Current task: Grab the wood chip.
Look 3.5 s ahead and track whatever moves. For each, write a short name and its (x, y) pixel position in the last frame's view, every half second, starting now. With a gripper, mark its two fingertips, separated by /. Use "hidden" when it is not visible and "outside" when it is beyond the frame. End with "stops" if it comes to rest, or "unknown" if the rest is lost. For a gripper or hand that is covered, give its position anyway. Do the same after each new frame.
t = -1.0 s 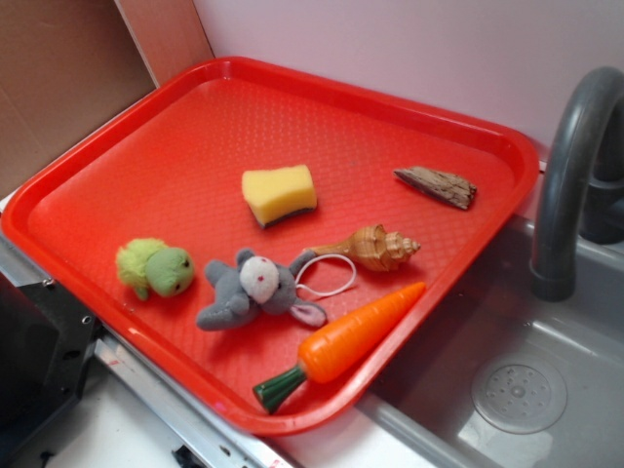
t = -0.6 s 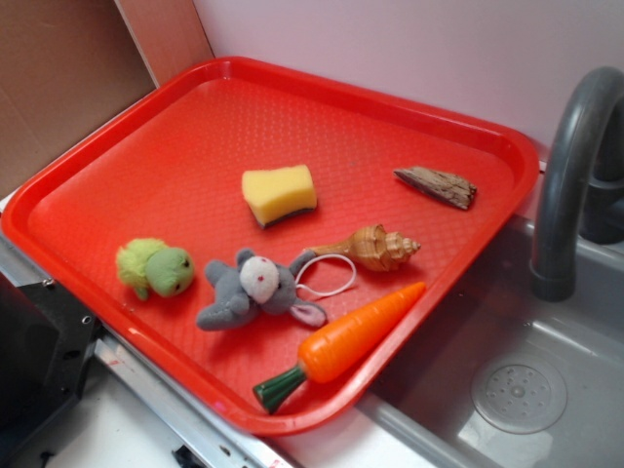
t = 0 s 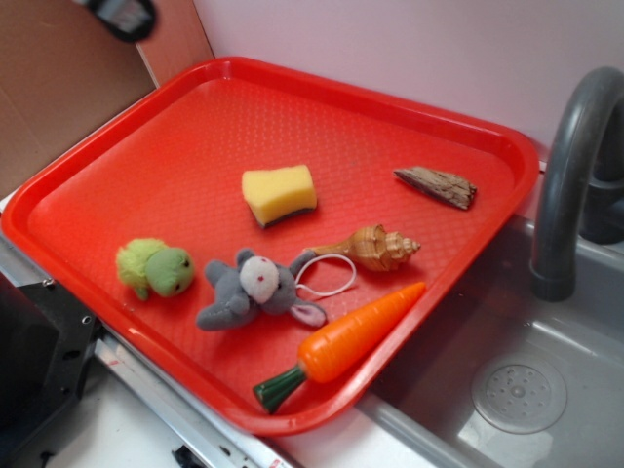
brown wood chip: (439, 186) (439, 186) (439, 186) (439, 186) (439, 186) (435, 188) (348, 106) (261, 24)
robot's right gripper: outside/(154, 16) outside/(333, 54) (429, 60)/(409, 123) (434, 109)/(407, 166) (449, 150)/(424, 206) (444, 170)/(429, 205) (389, 126)/(392, 158) (219, 4)/(243, 23)

